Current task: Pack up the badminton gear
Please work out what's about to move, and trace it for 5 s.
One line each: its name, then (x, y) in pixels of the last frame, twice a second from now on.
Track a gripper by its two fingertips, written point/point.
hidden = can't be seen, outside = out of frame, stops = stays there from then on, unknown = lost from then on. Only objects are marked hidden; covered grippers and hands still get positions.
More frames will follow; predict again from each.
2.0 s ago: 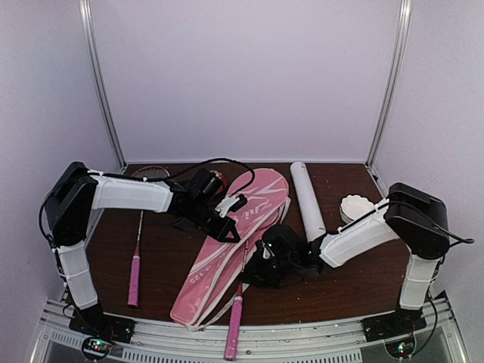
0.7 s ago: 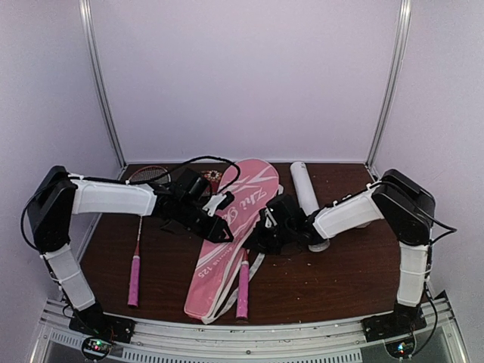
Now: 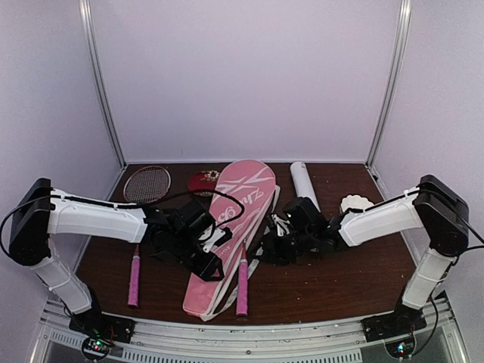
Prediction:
robot's left gripper: (212, 272)/(223, 278) (215, 282)/(226, 290) (217, 282)/(226, 288) (224, 284)/(224, 284) (214, 282)/(224, 288) (216, 285)/(218, 287) (222, 283)/(223, 284) (227, 283)/(228, 283) (232, 281)/(233, 281) stops
robot's right gripper: (249, 257)/(258, 260) (247, 295)/(255, 297) (243, 298)/(250, 301) (237, 296)/(243, 299) (240, 296)/(245, 300) (237, 297)/(242, 300) (235, 294)/(238, 297) (228, 291)/(231, 293) (221, 284)/(222, 284) (225, 283)/(230, 287) (221, 278)/(221, 278)

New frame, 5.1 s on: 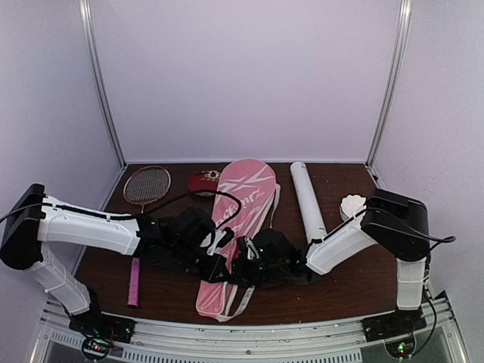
pink badminton racket: (141, 227) (141, 227) (141, 227) (141, 227) (142, 227) (145, 228) (150, 211) (178, 188) (225, 195) (240, 192) (246, 194)
robot's left gripper: (229, 278)/(229, 278) (203, 244)/(218, 245) (133, 225)/(148, 223) (136, 232)/(145, 231) (141, 229)/(147, 228) (145, 234)/(147, 234) (141, 220)/(143, 220) (181, 194)/(183, 194) (223, 213)/(224, 213) (236, 209)/(238, 209) (243, 214)/(244, 214)
robot's right gripper: (219, 277)/(221, 278) (251, 267)/(258, 268) (284, 220)/(296, 218) (305, 198)/(330, 197) (299, 201)/(325, 199) (294, 200)/(317, 198) (286, 210)/(307, 206) (273, 208)/(286, 209) (248, 191)/(258, 195) (244, 195)/(252, 199) (242, 191)/(243, 192)

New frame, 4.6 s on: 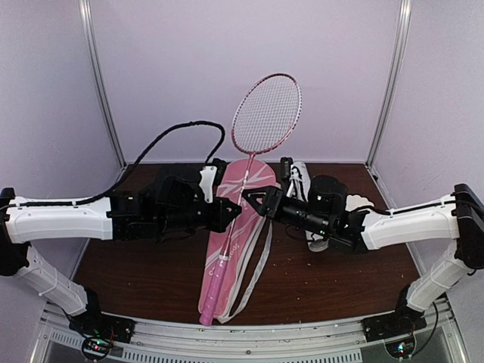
pink badminton racket: (242, 191) (247, 194) (255, 184) (261, 162) (257, 148) (254, 150) (258, 153) (273, 165) (296, 192) (318, 226) (331, 245)
robot's left gripper: (238, 208)/(239, 209) (243, 215)/(244, 215) (228, 222)/(242, 233) (244, 253)/(245, 264) (247, 246)/(249, 250) (248, 241)/(252, 244) (253, 241)/(257, 243) (252, 239)/(260, 242) (226, 221)/(237, 225) (243, 235)/(253, 241) (242, 239)/(249, 244)
robot's right gripper: (244, 193)/(251, 197) (242, 192)/(243, 193) (248, 183)/(248, 184) (258, 146)/(257, 146) (263, 146)/(262, 150) (256, 177)/(265, 180) (254, 176)/(259, 178) (256, 179)/(256, 180) (291, 229)/(292, 229) (316, 253)/(317, 253) (337, 272)/(338, 272)

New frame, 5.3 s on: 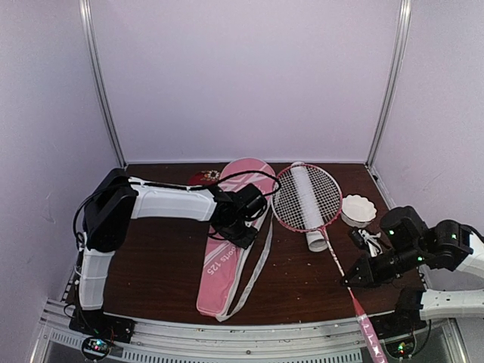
pink badminton racket: (331, 250) (330, 261) (314, 275) (288, 269) (267, 260) (255, 245) (251, 239) (257, 251) (260, 247) stops
pink racket bag: (237, 232) (236, 230) (236, 227) (239, 231) (241, 234) (239, 232) (240, 233) (248, 244) stops
robot's left gripper: (242, 240)/(243, 240) (242, 232)/(243, 232) (240, 220)/(241, 220) (244, 220)/(245, 220) (248, 225)/(249, 225) (244, 223)/(245, 223) (251, 233)/(251, 233) (260, 244)/(260, 244) (252, 240)/(257, 245) (209, 216)/(221, 217) (227, 217)/(231, 217)
robot's right gripper: (341, 284)/(342, 284) (344, 297)/(345, 296) (337, 311)/(338, 311) (300, 303)/(301, 303) (268, 283)/(269, 284) (250, 264)/(251, 264) (245, 253)/(246, 253) (255, 271)/(256, 271) (254, 256)/(255, 256) stops

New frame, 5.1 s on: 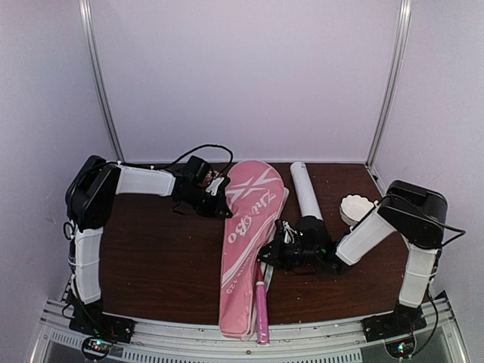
robot's left gripper: (231, 217)/(232, 217) (237, 215)/(238, 215) (236, 215)/(236, 215) (232, 214)/(232, 214) (222, 217)/(231, 217) (223, 238)/(235, 243) (238, 272)/(252, 277) (237, 279)/(250, 284) (242, 283)/(243, 283) (245, 278)/(245, 278) (249, 275)/(249, 276)
robot's right gripper: (255, 254)/(256, 254) (258, 241)/(258, 242) (253, 236)/(257, 239) (257, 236)/(266, 241) (268, 281)/(277, 273) (268, 317)/(276, 304) (259, 325)/(266, 312) (251, 334)/(259, 318) (253, 324)/(258, 314) (254, 320)/(256, 316) (252, 318)/(253, 316)

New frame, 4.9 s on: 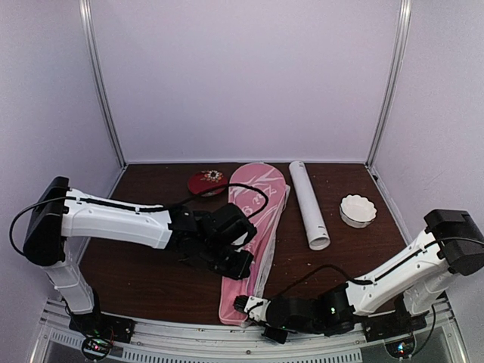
pink badminton racket: (252, 236) (256, 235) (259, 234) (259, 232) (259, 232) (255, 232) (249, 232) (248, 232) (245, 234) (233, 236) (218, 237)
pink racket bag: (250, 237) (254, 237) (258, 235) (259, 233) (258, 233) (254, 233) (248, 233) (247, 234) (243, 236) (232, 239) (218, 239)
white shuttlecock tube: (309, 204) (313, 204) (324, 203) (321, 203) (318, 203) stops
robot's left gripper: (248, 275)/(249, 276) (250, 273)/(251, 273) (243, 275)/(249, 277) (232, 260)/(243, 262) (231, 256)/(238, 258) (224, 277)/(233, 279) (214, 275)/(227, 278) (247, 227)/(257, 230) (247, 249)/(254, 252) (221, 259)/(228, 262) (210, 243)/(221, 249)
robot's right gripper: (252, 319)/(253, 316) (243, 312)/(244, 311) (250, 307)/(254, 297) (269, 281)/(272, 277) (260, 282)/(261, 280) (251, 282)/(253, 280) (246, 284)/(250, 280) (269, 239)/(274, 237) (278, 194)/(284, 193) (288, 194)/(294, 194) (276, 210)/(284, 210)

